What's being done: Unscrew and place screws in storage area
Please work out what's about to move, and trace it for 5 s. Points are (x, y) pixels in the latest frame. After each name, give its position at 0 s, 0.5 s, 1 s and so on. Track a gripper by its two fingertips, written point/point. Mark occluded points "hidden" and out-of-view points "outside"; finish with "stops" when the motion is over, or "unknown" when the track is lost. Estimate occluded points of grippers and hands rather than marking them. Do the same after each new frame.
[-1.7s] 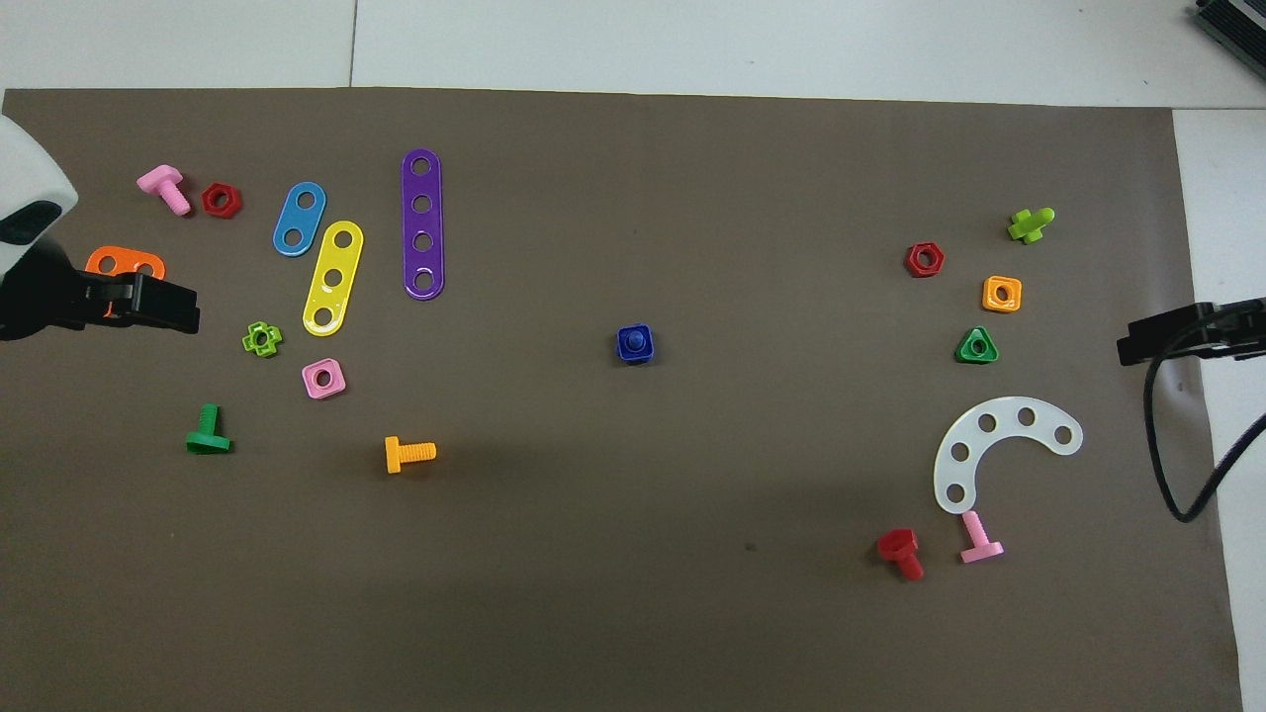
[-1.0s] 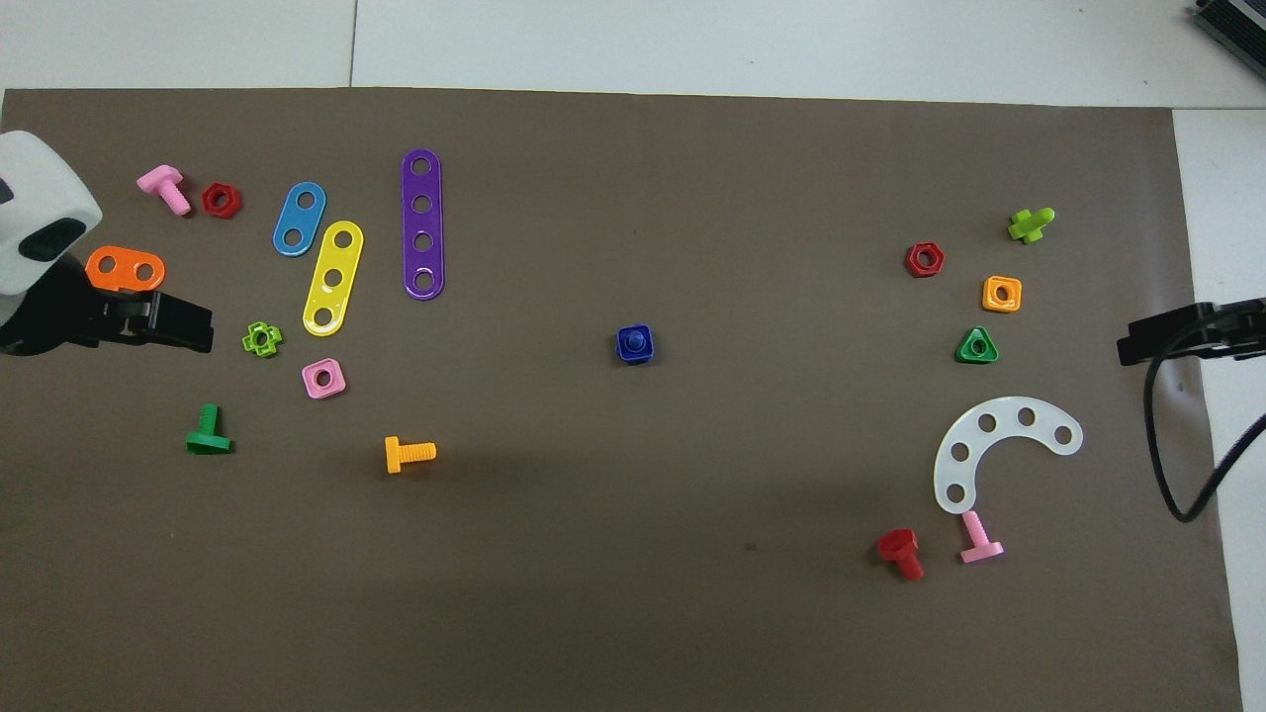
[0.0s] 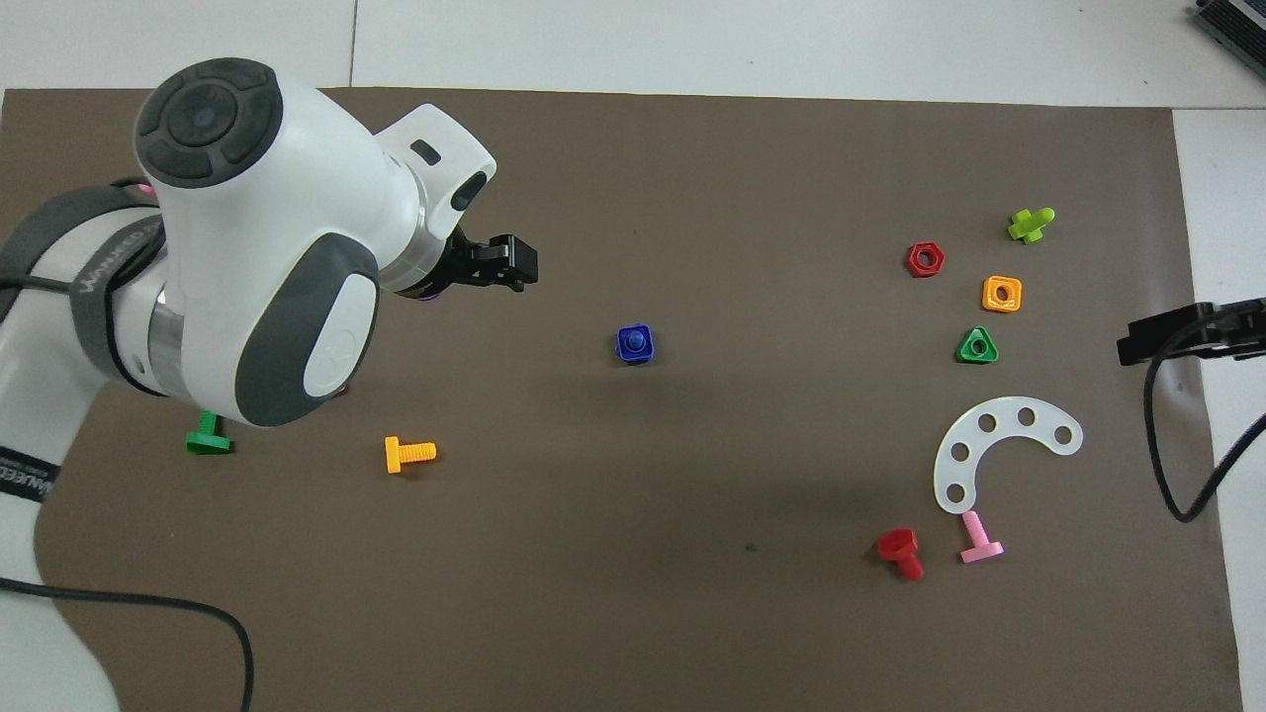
robot's left gripper: (507, 275)/(419, 282) (609, 305)/(530, 305) (648, 316)/(576, 312) (656, 335)/(590, 328) (658, 346)/(597, 336) (660, 342)/(601, 332) (657, 340)/(605, 332) (653, 340)/(609, 333) (648, 339)/(615, 333) (646, 337)/(612, 332) (632, 310)/(595, 307)

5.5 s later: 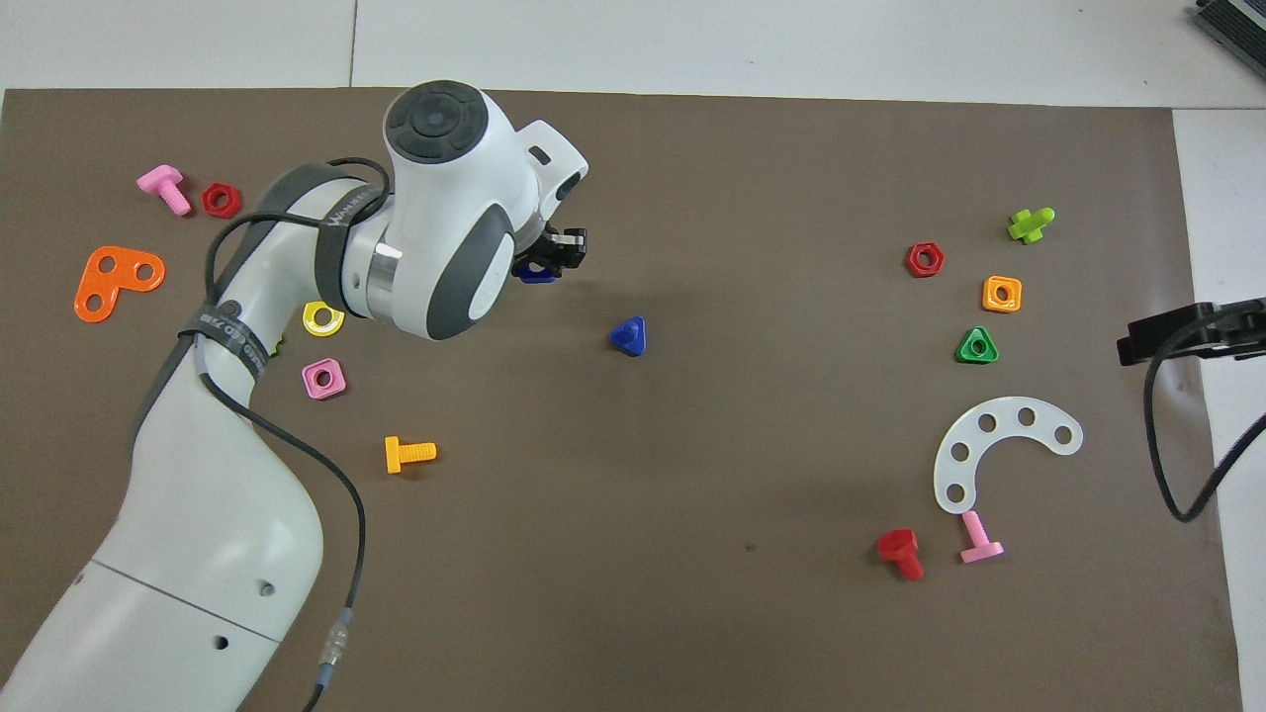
blue square nut: (536, 265) (430, 324) (422, 360) stops
robot's left gripper: (514, 256)/(476, 255) (432, 332)/(396, 327) (433, 361)/(399, 357) (435, 357)/(399, 353) (437, 340)/(368, 333) (302, 314)/(222, 314) (222, 311)/(123, 311) (211, 314)/(109, 314) (219, 319)/(117, 318) stops
robot's right gripper: (1232, 345)/(1130, 350) (1232, 345)/(1130, 350) (1232, 345)/(1130, 350) (1232, 345)/(1130, 350) (1232, 345)/(1130, 350) (1232, 345)/(1130, 350) (1231, 345)/(1129, 350) (1011, 314)/(914, 314) (721, 317)/(640, 316) (665, 328)/(597, 331) (652, 332)/(606, 334)

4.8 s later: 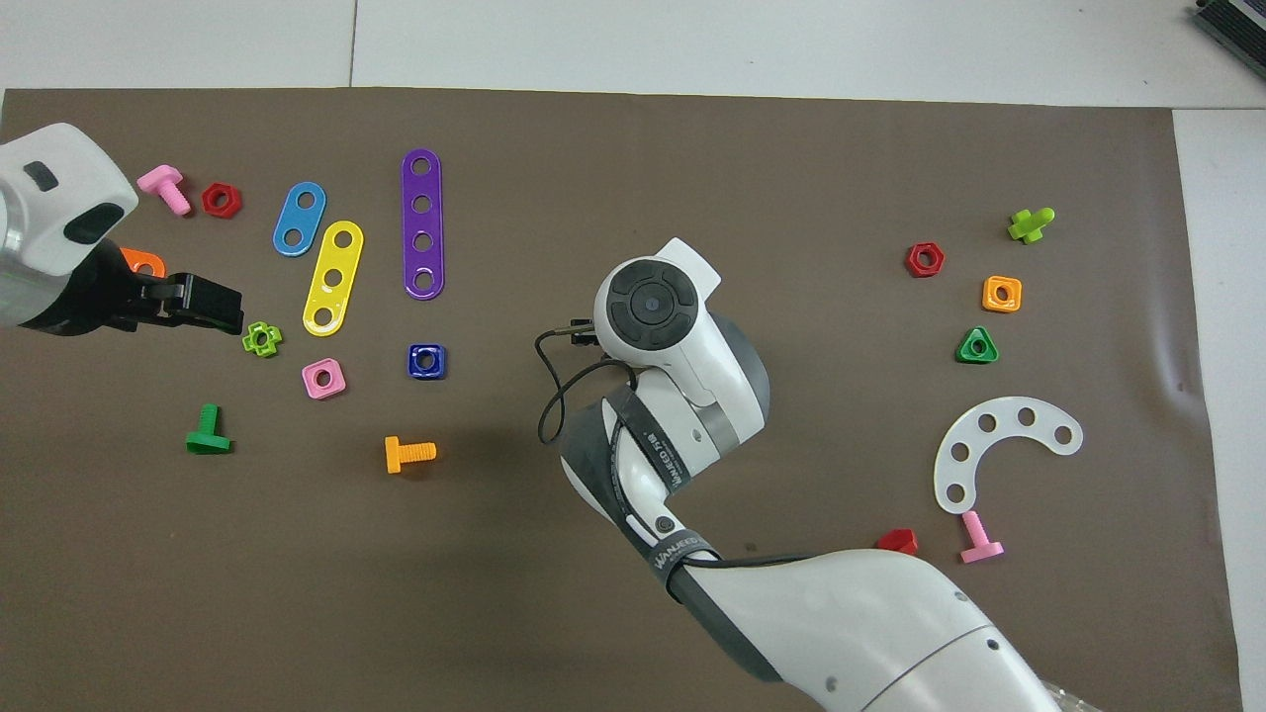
blue triangle-head screw: hidden hidden hidden hidden (936, 309) (931, 326) (930, 336) stops
robot's left gripper: (224, 317)/(123, 316) (226, 318)/(125, 317) (227, 319)/(126, 319) (227, 319)/(126, 319) (227, 319)/(127, 320) (229, 321)/(128, 321) (229, 320)/(128, 320) (225, 319)/(125, 320) (201, 334)/(96, 336) (190, 336)/(81, 335) (191, 336)/(81, 336)
robot's right gripper: (658, 330)/(602, 332) (647, 329)/(603, 331) (639, 333)/(613, 334) (656, 308)/(642, 309) (897, 287)/(883, 289) (936, 325)/(922, 326) (951, 316)/(913, 320) (1077, 277)/(994, 276) (1226, 359)/(1124, 344) (1216, 353)/(1116, 348) (1221, 348)/(1121, 342)

